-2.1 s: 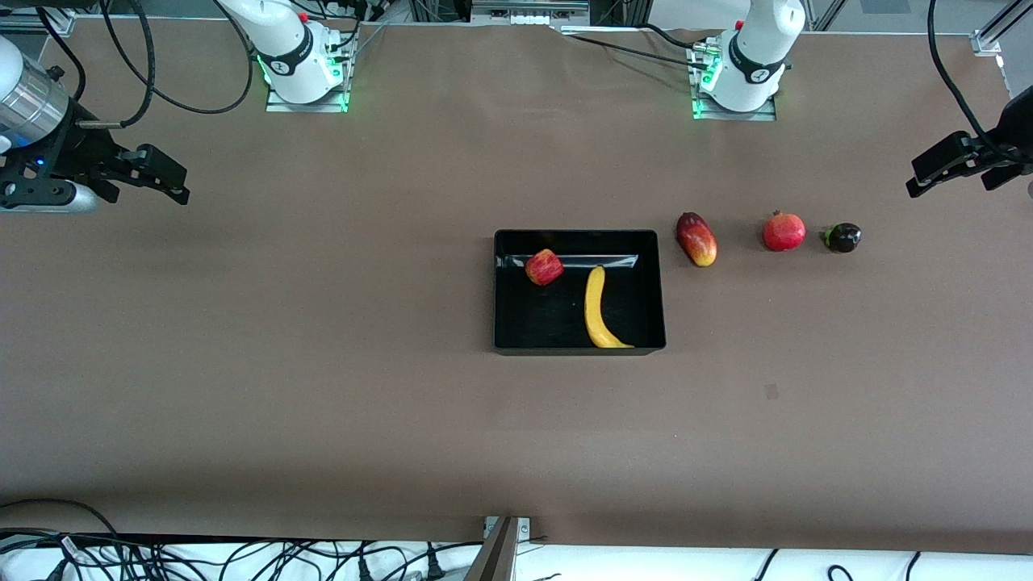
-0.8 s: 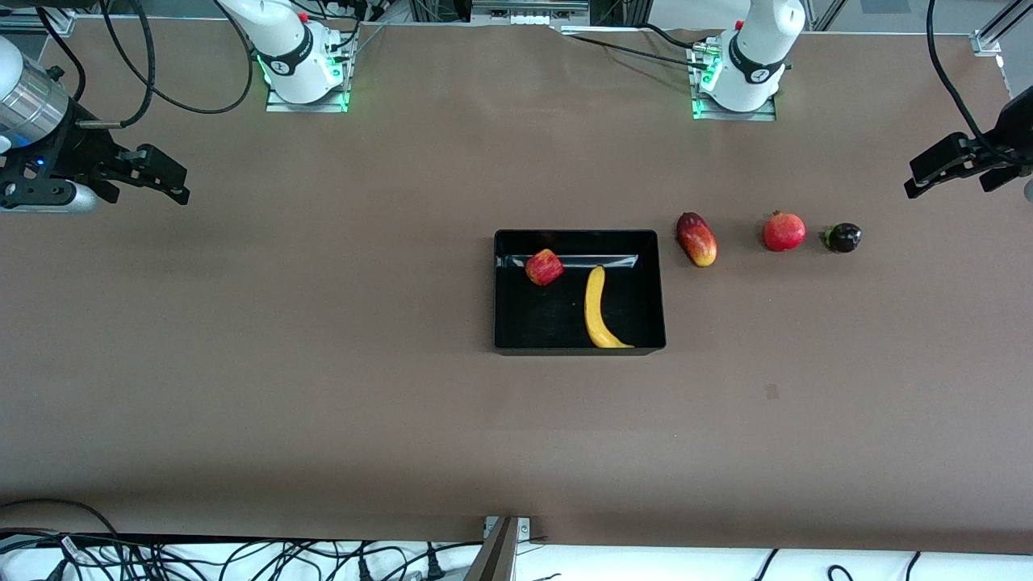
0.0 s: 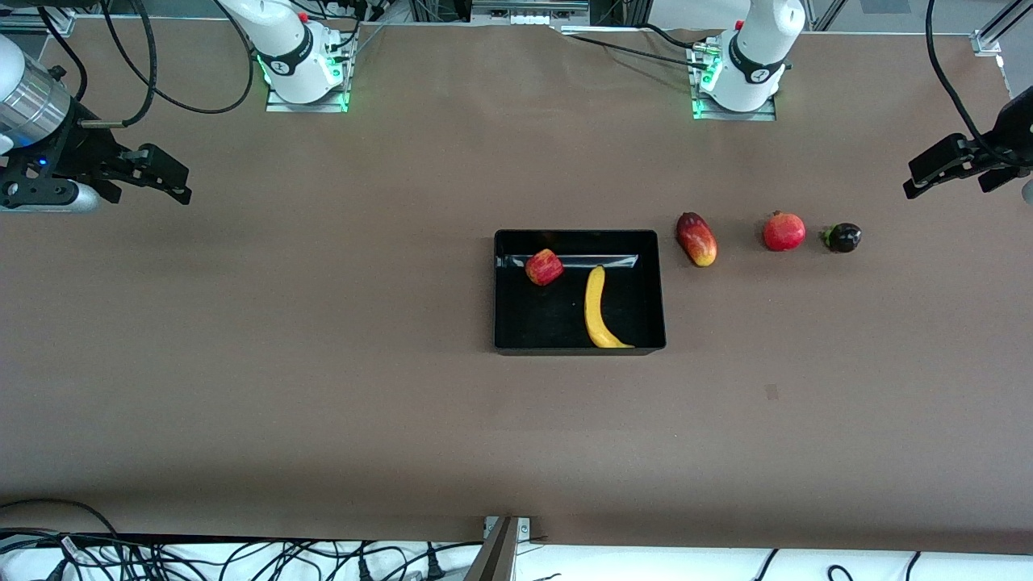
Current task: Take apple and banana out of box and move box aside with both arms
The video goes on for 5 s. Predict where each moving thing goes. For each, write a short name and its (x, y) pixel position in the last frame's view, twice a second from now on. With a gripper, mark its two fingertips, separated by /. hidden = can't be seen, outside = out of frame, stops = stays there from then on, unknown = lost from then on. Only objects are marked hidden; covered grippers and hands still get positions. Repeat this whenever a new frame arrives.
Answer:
robot's left gripper: (908, 193)/(978, 187) (907, 193)/(976, 187) (907, 193)/(976, 187) (907, 193)/(976, 187) (828, 236)/(887, 221) (676, 296)/(719, 267) (590, 295)/(630, 273) (539, 280)/(579, 266) (523, 285)/(561, 270) (523, 287)/(551, 276) (524, 286)/(550, 276)

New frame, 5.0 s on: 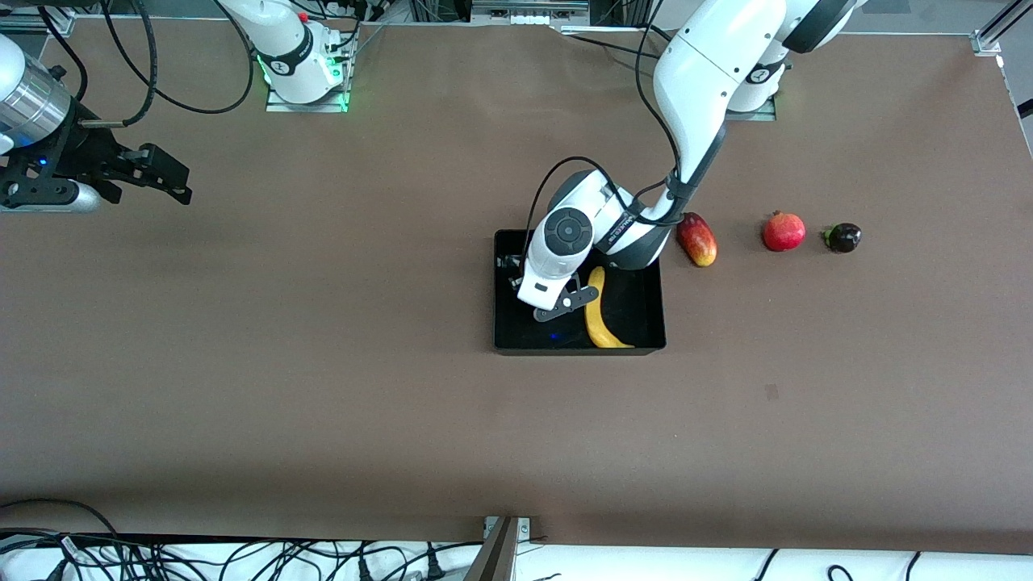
red apple: hidden hidden (659, 280) (774, 337) (778, 351) stops
robot's left gripper: (524, 287)/(550, 276) (551, 282)/(579, 270) (646, 298)/(678, 290) (757, 354)/(787, 352) (759, 365)/(788, 364) (753, 359)/(795, 358) (657, 328)/(703, 317) (588, 316)/(630, 301) (577, 321)/(616, 306) (581, 325)/(613, 311) (595, 312)/(600, 309)

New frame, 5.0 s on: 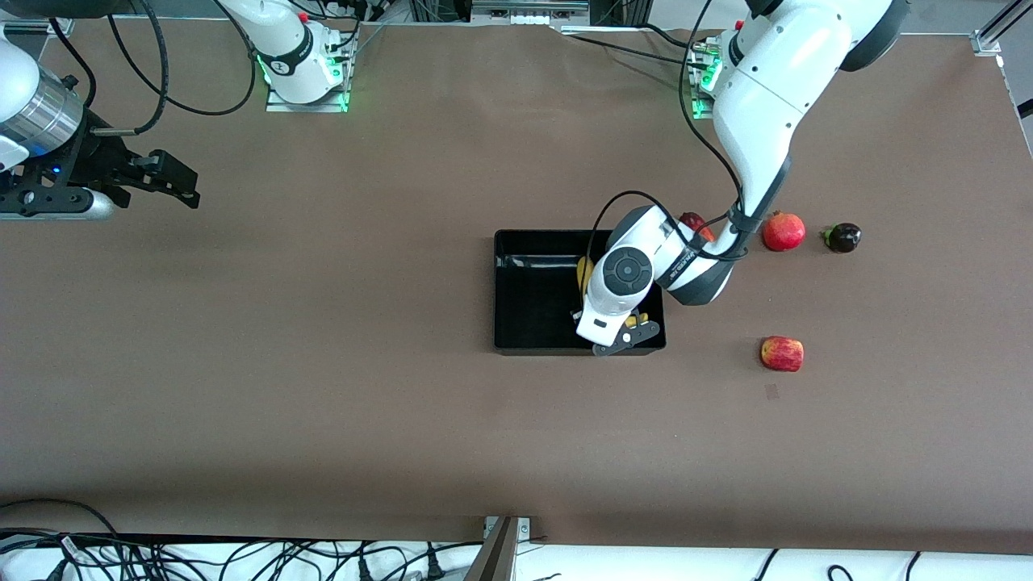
yellow banana: (599, 297) (651, 281) (778, 291) (872, 340) (846, 354) (840, 363) stops
robot's left gripper: (593, 314)/(600, 311) (629, 288)/(629, 288) (764, 307)/(764, 307) (847, 356)/(847, 356) (824, 363)/(824, 363) (816, 361)/(836, 367) (814, 356)/(849, 366) (840, 344)/(889, 356) (853, 294)/(914, 301) (861, 224)/(931, 233) (868, 196)/(939, 205)
robot's right gripper: (131, 203)/(194, 203) (131, 203)/(194, 203) (132, 203)/(195, 203) (132, 203)/(195, 203) (133, 203)/(196, 203) (133, 203)/(196, 203) (133, 203)/(196, 203) (162, 209)/(224, 205) (255, 228)/(312, 217) (270, 237)/(326, 225) (254, 225)/(310, 211)

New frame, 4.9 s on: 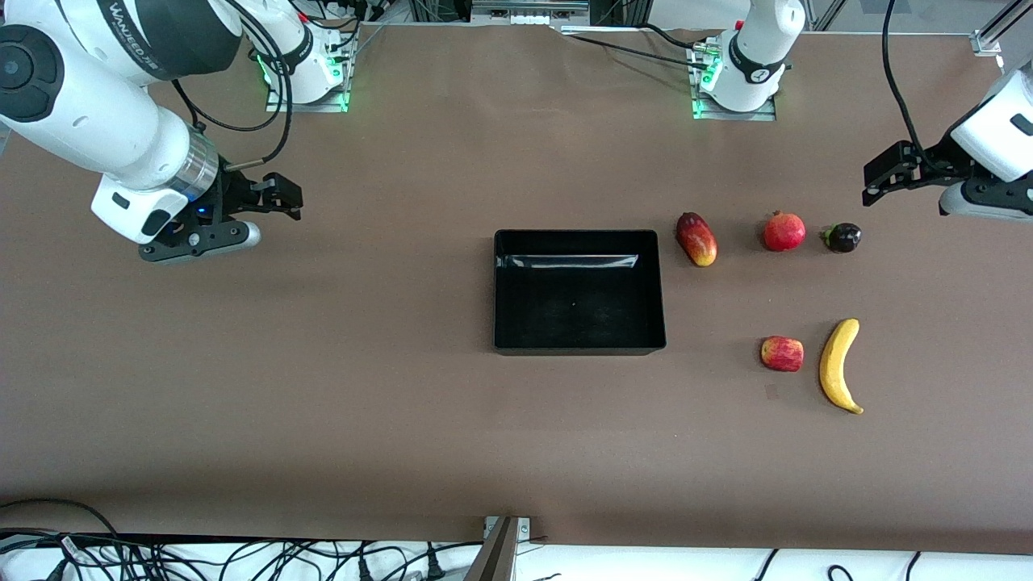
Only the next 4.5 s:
black rectangular box: (579, 290) (579, 290) (574, 291) (543, 296) (512, 301) (473, 305) (370, 307) (282, 309) stops
robot's left gripper: (866, 202)/(936, 211) (870, 184)/(942, 192) stops
robot's right gripper: (238, 227)/(295, 215) (371, 257)/(422, 248) (470, 289)/(513, 283) (482, 296)/(501, 294) (475, 300)/(477, 300) (372, 317)/(375, 317) (227, 328)/(229, 328) (209, 317)/(211, 317) (211, 316)/(216, 316) (181, 333)/(218, 329)

